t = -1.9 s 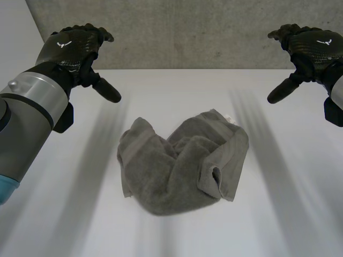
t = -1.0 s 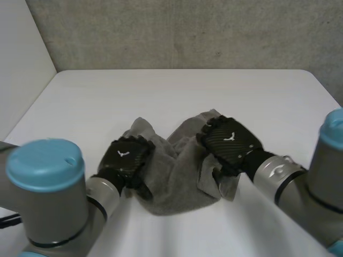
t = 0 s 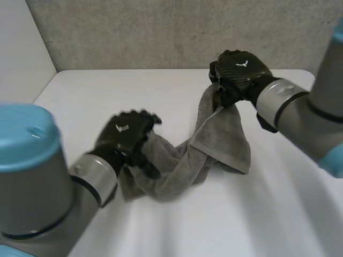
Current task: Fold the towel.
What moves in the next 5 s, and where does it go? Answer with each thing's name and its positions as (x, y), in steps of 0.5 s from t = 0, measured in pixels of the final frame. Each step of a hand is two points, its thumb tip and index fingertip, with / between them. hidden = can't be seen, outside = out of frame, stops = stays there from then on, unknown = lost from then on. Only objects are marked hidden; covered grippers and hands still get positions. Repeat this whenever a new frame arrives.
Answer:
gray towel: (190, 153) (192, 148) (185, 145) (196, 83) (207, 108) (213, 118) (226, 129) (220, 154) (206, 157) (199, 145) (192, 134)
left hand: (158, 176)/(160, 122) (166, 193)/(160, 148) (130, 134)/(130, 120) (134, 62)/(139, 46) (142, 122)/(152, 83) (154, 166)/(164, 114) (151, 158)/(154, 130) (141, 160)/(144, 148) (135, 165)/(140, 154) (130, 159)/(135, 148) (124, 154)/(130, 143)
right hand: (218, 97)/(212, 83) (223, 91)/(222, 76) (245, 122)/(237, 109) (271, 19)/(268, 6) (244, 77)/(234, 60) (229, 90)/(214, 69) (250, 64)/(232, 38) (255, 120)/(238, 99) (256, 157)/(239, 139) (263, 151)/(248, 134) (270, 145)/(258, 128)

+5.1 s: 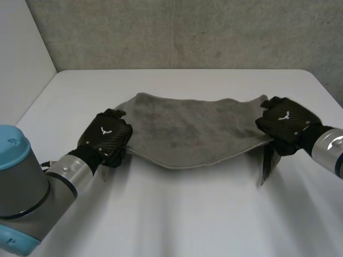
gray towel: (190, 132) (186, 138) (189, 139) (199, 143) (193, 117) (183, 41) (186, 134) (184, 149) (186, 153) (188, 149) (188, 144)
left hand: (123, 153)/(129, 142) (127, 184)/(132, 171) (121, 178)/(126, 165) (106, 151)/(112, 140) (85, 110)/(89, 100) outside (84, 112)/(84, 103) (79, 120)/(78, 112) (78, 114)/(77, 106) (95, 112)/(94, 105) (97, 110)/(95, 103)
right hand: (272, 143)/(259, 127) (279, 147)/(267, 133) (280, 155)/(269, 141) (296, 161)/(282, 146) (305, 103)/(294, 90) (296, 41)/(287, 31) (258, 156)/(245, 141) (261, 177)/(246, 164) (266, 164)/(251, 153) (258, 140)/(244, 129) (250, 127)/(240, 116)

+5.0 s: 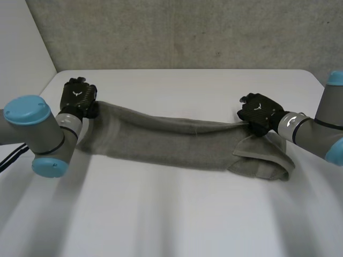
gray towel: (188, 144) (189, 146) (189, 147) (189, 147) (189, 147) (189, 146) (190, 146) (192, 145) (195, 143) stops
left hand: (97, 110)/(95, 103) (102, 116)/(100, 77) (105, 118)/(104, 78) (108, 129)/(107, 91) (110, 140)/(111, 103) (111, 147)/(113, 111) stops
right hand: (250, 127)/(240, 116) (254, 129)/(233, 88) (256, 141)/(241, 93) (254, 158)/(240, 120) (252, 175)/(239, 147) (259, 173)/(247, 151) (277, 155)/(268, 135) (291, 149)/(286, 132) (302, 138)/(299, 120) (298, 147)/(302, 126) (303, 144)/(306, 133)

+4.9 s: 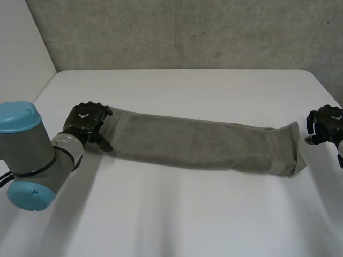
gray towel: (195, 144) (195, 144) (195, 144) (197, 145) (203, 145) (212, 143) (221, 142) (204, 145) (198, 146) stops
left hand: (111, 150)/(111, 114) (111, 147)/(111, 107) (111, 144)/(110, 102) (111, 145)/(110, 103) (110, 144)/(109, 101) (108, 140)/(107, 97) (106, 137)/(105, 93) (106, 137)/(105, 94) (107, 137)/(105, 94) (128, 136)/(129, 90) (134, 141)/(134, 96)
right hand: (307, 140)/(310, 132) (290, 158)/(288, 136) (278, 174)/(272, 140) (291, 180)/(284, 144) (282, 164)/(273, 132) (260, 134)/(248, 107) (238, 104)/(223, 83) (179, 135)/(162, 118) (160, 153)/(135, 125) (205, 134)/(177, 93) (226, 141)/(204, 106)

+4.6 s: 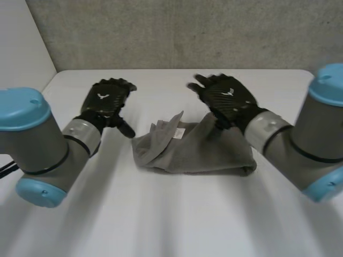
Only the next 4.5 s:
gray towel: (196, 146) (196, 146) (196, 146) (196, 146) (196, 145) (196, 145) (195, 146) (195, 146) (202, 149) (220, 156)
left hand: (133, 135)/(135, 89) (134, 142)/(134, 98) (135, 149)/(133, 107) (138, 153)/(134, 113) (145, 153)/(140, 113) (151, 153)/(146, 113) (145, 150)/(141, 109) (143, 149)/(140, 106) (141, 149)/(137, 104) (139, 151)/(134, 105)
right hand: (216, 128)/(188, 86) (229, 144)/(208, 111) (241, 160)/(228, 135) (248, 170)/(240, 150) (248, 170)/(239, 150) (248, 170)/(239, 150) (251, 174)/(241, 147) (251, 177)/(244, 144) (250, 165)/(247, 144) (267, 150)/(260, 132)

